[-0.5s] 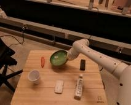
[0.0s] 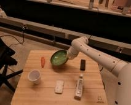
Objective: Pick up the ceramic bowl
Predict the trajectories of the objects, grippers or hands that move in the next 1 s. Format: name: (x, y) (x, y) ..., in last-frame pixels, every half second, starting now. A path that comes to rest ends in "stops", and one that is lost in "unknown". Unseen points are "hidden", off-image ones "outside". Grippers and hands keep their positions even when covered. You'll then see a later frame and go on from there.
green ceramic bowl: (60, 58) (59, 56) (59, 55)

